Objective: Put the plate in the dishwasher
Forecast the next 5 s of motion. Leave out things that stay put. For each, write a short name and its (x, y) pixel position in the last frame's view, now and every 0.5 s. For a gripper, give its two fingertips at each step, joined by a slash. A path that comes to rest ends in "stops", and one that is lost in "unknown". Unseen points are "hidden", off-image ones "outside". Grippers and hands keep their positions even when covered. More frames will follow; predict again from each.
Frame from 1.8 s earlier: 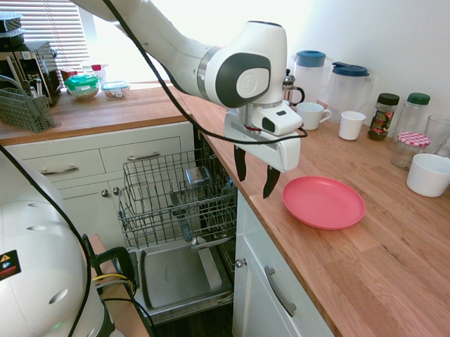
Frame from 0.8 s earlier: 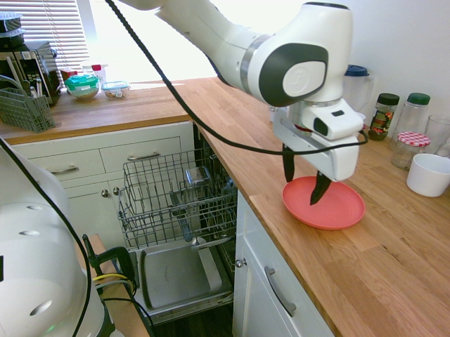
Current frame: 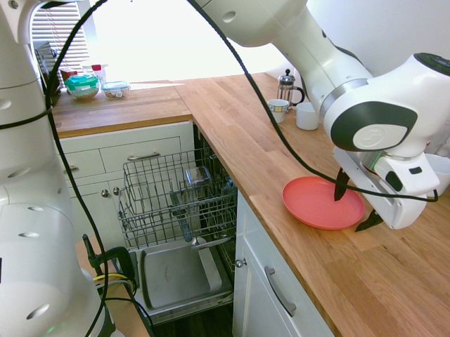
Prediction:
pink plate: (323, 203) (323, 203) (323, 203) (321, 200) (323, 197) (328, 180) (311, 137) (276, 100) (247, 100) (217, 100) (196, 99)
gripper: (360, 229)/(339, 200) (356, 235)/(337, 204) (354, 235)/(335, 204) (349, 230)/(337, 209) (349, 224)/(345, 218) (354, 208)/(354, 207) (349, 136)/(349, 136) (292, 76)/(292, 76) (233, 72)/(233, 72) (222, 76)/(222, 76) (197, 68)/(197, 68)

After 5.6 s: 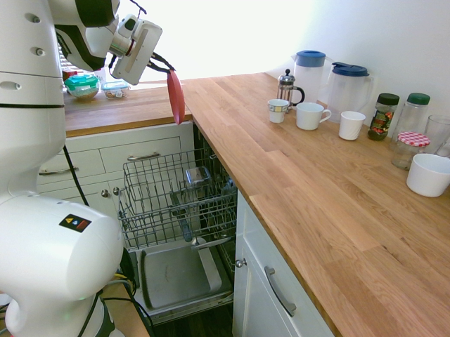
pink plate: (176, 97) (172, 103) (170, 123) (170, 143) (166, 155) (168, 162) (167, 166) (163, 169) (162, 172) (161, 176) (160, 179)
gripper: (173, 71)/(173, 71) (168, 76)/(168, 76) (169, 98)/(169, 98) (169, 122)/(169, 122) (165, 133)/(165, 133) (169, 141)/(169, 141) (167, 145)/(167, 145) (166, 146)/(166, 146) (166, 150)/(166, 150) (166, 155)/(166, 155) (166, 156)/(166, 156)

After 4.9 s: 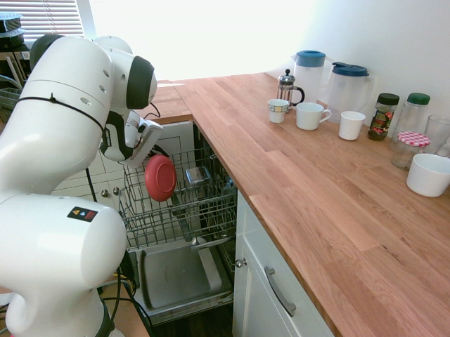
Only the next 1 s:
gripper: (166, 156)/(166, 156) (169, 157)/(168, 159) (164, 152)/(158, 161)

